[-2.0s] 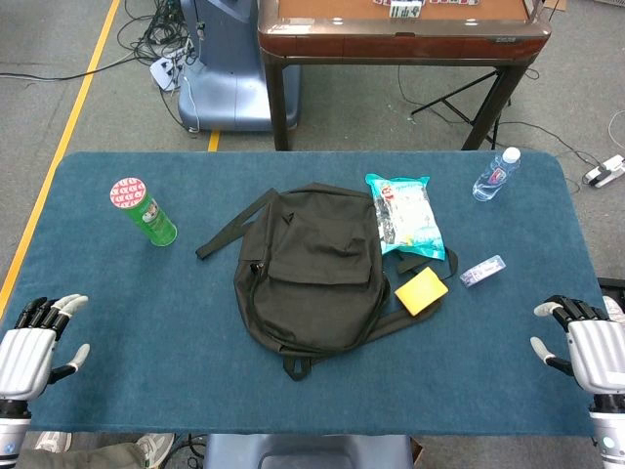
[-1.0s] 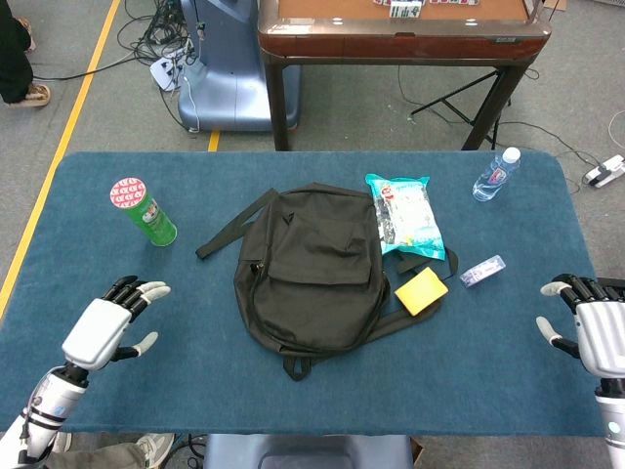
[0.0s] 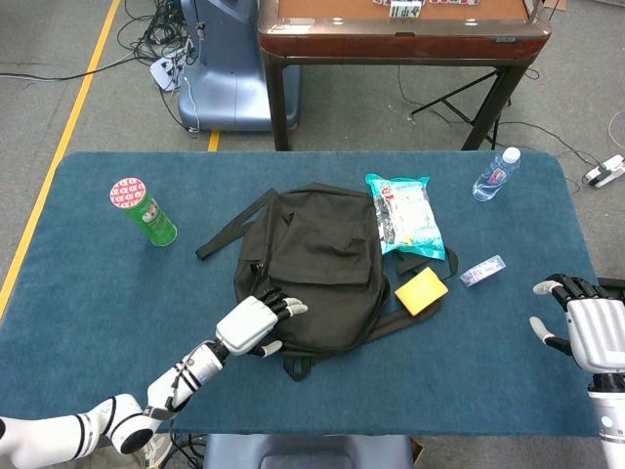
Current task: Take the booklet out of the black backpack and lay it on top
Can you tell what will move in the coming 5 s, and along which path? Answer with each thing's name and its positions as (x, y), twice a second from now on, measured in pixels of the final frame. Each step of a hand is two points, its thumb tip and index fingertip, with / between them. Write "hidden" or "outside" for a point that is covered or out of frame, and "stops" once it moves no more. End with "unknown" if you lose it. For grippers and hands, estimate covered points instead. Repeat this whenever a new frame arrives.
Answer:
left hand: (280, 344)/(307, 308) (291, 355)/(318, 320) (301, 348)/(325, 313) (304, 329)/(323, 297) (304, 299)/(317, 274) (302, 278)/(311, 255) (300, 271)/(309, 248) (299, 271)/(307, 249) (298, 271)/(306, 250) (294, 269)/(301, 249) (291, 269)/(298, 248)
right hand: (531, 319)/(534, 290) (540, 320)/(543, 292) (545, 322)/(548, 294) (535, 324)/(537, 297) (473, 334)/(466, 309) (385, 342)/(371, 325) (345, 334)/(329, 317) (351, 329)/(337, 309) (346, 331)/(332, 306) (331, 330)/(319, 304) (333, 327)/(319, 298)

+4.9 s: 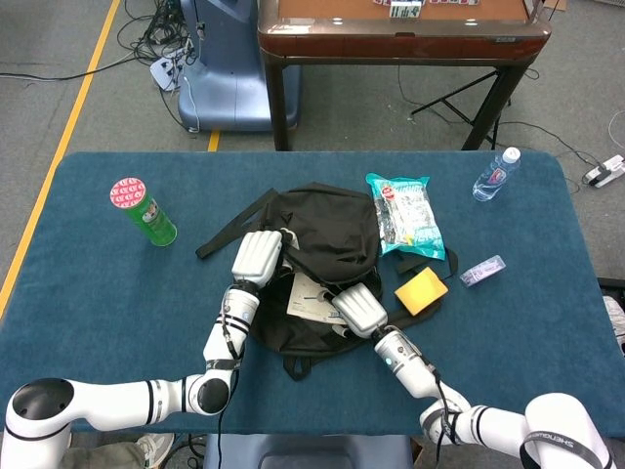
white and yellow booklet: (324, 286) (325, 284) (325, 281) (323, 275) (325, 269) (323, 275) (336, 302) (376, 278) (372, 266) (372, 254) (367, 252)
left hand: (291, 269)/(298, 248) (290, 268)/(297, 248) (289, 267)/(295, 247) (287, 266)/(294, 246) (286, 264)/(292, 244) (287, 265)/(293, 243) (283, 273)/(291, 250) (285, 296)/(291, 254) (265, 305)/(261, 243) (243, 295)/(236, 234) (197, 288)/(191, 225)
right hand: (333, 327)/(319, 299) (334, 325)/(319, 294) (333, 319)/(319, 289) (331, 305)/(320, 282) (333, 287)/(328, 270) (330, 289)/(323, 277) (352, 300)/(342, 287) (403, 281)/(393, 252) (393, 260)/(382, 234) (384, 244)/(380, 185) (438, 244)/(436, 188)

